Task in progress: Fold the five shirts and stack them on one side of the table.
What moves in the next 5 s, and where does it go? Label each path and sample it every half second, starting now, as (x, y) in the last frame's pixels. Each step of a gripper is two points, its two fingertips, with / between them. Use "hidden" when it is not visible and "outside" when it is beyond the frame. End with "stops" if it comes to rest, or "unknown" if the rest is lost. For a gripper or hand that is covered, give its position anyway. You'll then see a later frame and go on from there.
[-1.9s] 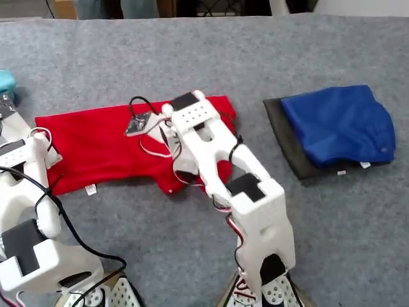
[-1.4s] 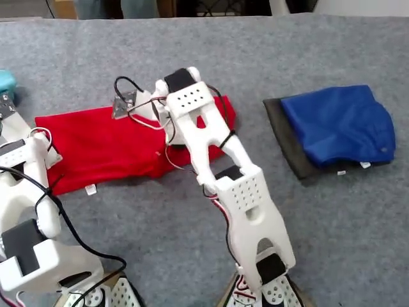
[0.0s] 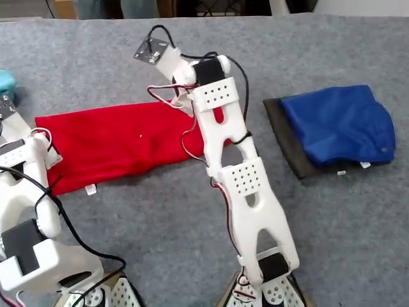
red garment: (130, 141) (130, 141) (130, 141) (130, 141) (130, 141) (130, 141) (132, 140) (134, 139) (135, 138) (156, 134) (166, 132)
left gripper: (46, 182)/(52, 179) (43, 172)/(52, 170) (39, 163)/(52, 160) (39, 157)/(52, 154) (42, 156)/(52, 153) (46, 155)/(52, 152) (57, 151)/(63, 149) (67, 147)/(73, 145) (78, 143)/(83, 141) (134, 127)/(139, 125) (175, 117)/(180, 117)
right gripper: (202, 121)/(206, 117) (208, 134)/(212, 131) (215, 148)/(219, 144) (219, 156)/(223, 152) (219, 156)/(223, 152) (219, 156)/(223, 152) (239, 153)/(243, 149) (259, 150)/(263, 146) (279, 147)/(284, 143) (295, 152)/(299, 149) (298, 153)/(303, 149)

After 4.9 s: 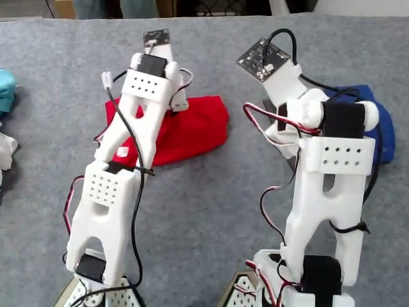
red garment: (164, 132) (173, 129) stops
left gripper: (169, 118)/(173, 117) (201, 116)/(205, 116) (201, 116)/(215, 115) (153, 88)/(167, 86) (117, 119)/(130, 116) (80, 150)/(93, 145) (51, 175)/(64, 168) stops
right gripper: (295, 153)/(300, 150) (309, 150)/(314, 146) (311, 150)/(315, 146) (305, 148)/(310, 144) (258, 143)/(263, 139) (211, 138)/(215, 134) (178, 135)/(182, 131) (198, 140)/(202, 136) (218, 145)/(222, 141) (204, 135)/(208, 131) (196, 141)/(200, 137)

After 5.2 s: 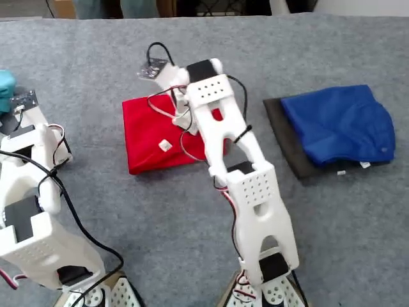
red garment: (174, 129) (174, 129) (174, 129) (174, 129) (174, 129) (175, 129) (177, 130) (178, 130) (180, 130) stops
left gripper: (52, 174)/(65, 168) (52, 174)/(65, 168) (52, 174)/(65, 168) (52, 174)/(65, 168) (65, 158)/(79, 153) (89, 135)/(103, 131) (100, 136)/(114, 132) (112, 138)/(125, 132) (116, 138)/(129, 132) (116, 138)/(129, 132) (110, 138)/(123, 132)
right gripper: (203, 143)/(206, 139) (221, 156)/(225, 153) (221, 152)/(225, 148) (227, 148)/(231, 144) (236, 138)/(241, 135) (237, 127)/(241, 124) (234, 125)/(238, 122) (231, 124)/(235, 120) (231, 118)/(236, 114) (235, 110)/(239, 106) (224, 112)/(229, 108)

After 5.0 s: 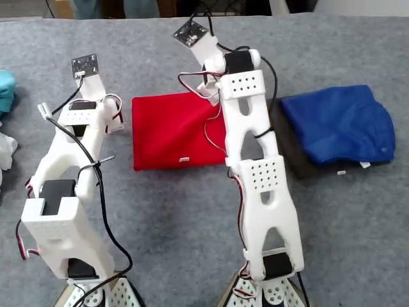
left gripper: (110, 138)/(123, 132) (127, 114)/(139, 109) (128, 119)/(136, 115) (130, 124)/(134, 122) (129, 124)/(133, 121) (109, 121)/(117, 118) (88, 114)/(98, 110) (69, 106)/(80, 101) (49, 98)/(62, 91) (45, 96)/(59, 90) (45, 96)/(59, 90)
right gripper: (224, 112)/(229, 108) (253, 91)/(258, 88) (250, 110)/(257, 107) (247, 129)/(257, 127) (225, 139)/(255, 132) (221, 144)/(255, 134) (215, 145)/(247, 135) (207, 145)/(236, 135) (198, 145)/(226, 136) (200, 142)/(214, 137) (204, 132)/(211, 129)

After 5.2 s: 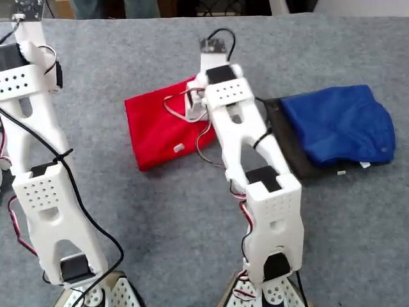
red garment: (178, 120) (217, 104) (298, 98) (322, 107) (346, 116) (346, 125) (346, 125) (352, 127) stops
white shirt: (6, 152) (6, 152) (6, 152) (6, 152) (6, 152) (6, 152) (6, 152) (6, 152) (6, 154) (6, 156) (15, 165)
left gripper: (45, 96)/(59, 90) (45, 96)/(59, 90) (45, 96)/(59, 90) (45, 96)/(59, 90) (45, 96)/(59, 90) (16, 101)/(30, 93) outside outside outside outside outside
right gripper: (206, 126)/(212, 123) (240, 110)/(247, 108) (312, 107)/(318, 107) (343, 114)/(350, 115) (375, 122)/(382, 123) (379, 119)/(398, 123) (373, 139)/(390, 143) (383, 136)/(398, 141) (373, 114)/(388, 118) (357, 95)/(373, 98) (341, 89)/(358, 92)

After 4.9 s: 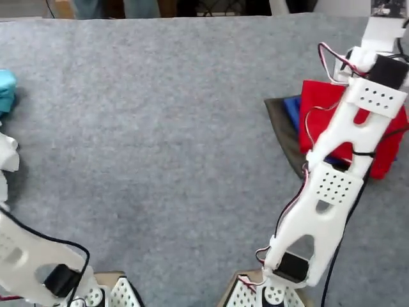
white shirt: (6, 160) (51, 185) (81, 201) (83, 203) (83, 203) (103, 188) (141, 165) (154, 164) stops
left gripper: outside (97, 187)/(103, 186) (123, 207)/(131, 211) outside outside outside outside outside outside outside outside
right gripper: (344, 90)/(361, 93) (328, 85)/(345, 88) (290, 82)/(307, 83) (167, 128)/(182, 121) (116, 190)/(135, 176) (159, 172)/(164, 168) (216, 129)/(227, 124) (187, 130)/(204, 120) (123, 166)/(141, 151) (114, 187)/(135, 167) (109, 190)/(131, 170)

